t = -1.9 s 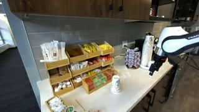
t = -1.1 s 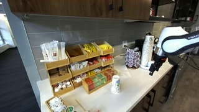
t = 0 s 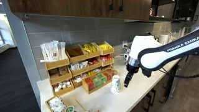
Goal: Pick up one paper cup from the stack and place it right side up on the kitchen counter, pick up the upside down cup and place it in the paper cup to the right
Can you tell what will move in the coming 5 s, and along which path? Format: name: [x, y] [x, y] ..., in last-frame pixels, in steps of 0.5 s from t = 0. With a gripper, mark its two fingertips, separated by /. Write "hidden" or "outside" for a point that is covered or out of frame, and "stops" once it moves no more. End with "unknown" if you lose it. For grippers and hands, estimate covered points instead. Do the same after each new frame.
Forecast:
patterned paper cup: [116, 84] [116, 84] [116, 84] [116, 84] [115, 84] [115, 85] [115, 85] [114, 84] [113, 78] [113, 68] [118, 63]
patterned paper cup: [116, 85] [116, 85] [116, 85] [116, 85] [115, 85] [115, 86] [115, 86] [114, 85] [113, 83] stops
gripper: [130, 79]/[126, 86] [129, 79]/[125, 85] [122, 77]/[116, 81] [120, 74]/[113, 78] [121, 75]/[113, 78] [120, 75]/[113, 78] [118, 77]/[110, 79] [117, 77]/[112, 79] [116, 70]/[111, 72] [116, 62]/[111, 64] [120, 55]/[116, 58]

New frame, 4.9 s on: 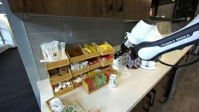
patterned paper cup: [117, 63] [125, 67] [130, 73] [133, 77] [134, 79] [134, 82] [133, 84] [132, 86] [132, 88] [134, 91] [132, 88]
gripper: [120, 56]/[115, 59] [125, 59]/[121, 63] [129, 65]/[126, 70] [129, 72]/[127, 78] [130, 73]/[129, 79] [130, 76]/[128, 82] [130, 76]/[127, 84] [129, 76]/[126, 85] [129, 77]/[126, 85] [131, 80]/[127, 87] [131, 79]/[125, 85]

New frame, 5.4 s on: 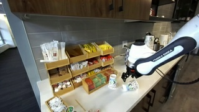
patterned paper cup: [131, 86] [132, 88] [133, 90] [133, 90] [132, 88] [131, 85] [129, 82] [128, 79] [126, 77] stops
gripper: [132, 78]/[124, 81] [132, 77]/[124, 80] [139, 77]/[131, 80] [143, 82]/[134, 84] [140, 86]/[130, 84] [134, 85]/[129, 84] [129, 81]/[129, 81] [125, 77]/[124, 77] [124, 74]/[123, 74] [126, 72]/[121, 73] [126, 71]/[118, 71]

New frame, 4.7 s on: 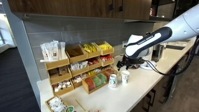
gripper: [126, 70]/[119, 71] [126, 70]/[118, 71] [125, 70]/[117, 70] [125, 71]/[115, 69] [125, 72]/[115, 70] [124, 72]/[115, 70] [124, 77]/[114, 74] [123, 80]/[114, 77] [123, 81]/[115, 78] [118, 79]/[117, 78] [118, 80]/[118, 80]

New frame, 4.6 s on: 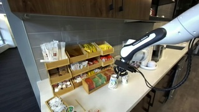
patterned paper cup: [113, 82] [113, 83] [114, 85] [115, 88] [112, 93] [113, 99] [115, 105] [114, 104] [113, 99] [113, 101] [114, 105]
gripper: [118, 79]/[117, 78] [119, 80]/[118, 80] [122, 84]/[121, 84] [126, 89]/[123, 88] [132, 89]/[123, 86] [127, 84]/[116, 81] [122, 83]/[111, 81] [121, 83]/[111, 81] [118, 82]/[108, 82] [115, 83]/[105, 85] [114, 84]/[104, 87]

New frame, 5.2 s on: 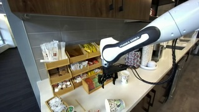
patterned paper cup: [115, 105] [114, 102] [113, 100] [114, 102] [116, 101] [118, 101] [118, 101] [118, 102] [118, 102] [117, 99] [116, 96]
gripper: [114, 84]/[104, 87] [111, 89]/[101, 94] [112, 91]/[104, 98] [113, 90]/[105, 97] [112, 91]/[109, 94] [110, 91]/[110, 91] [111, 89]/[108, 91] [115, 91]/[107, 97] [116, 93]/[110, 98] [115, 94]/[114, 95] [116, 88]/[115, 88]

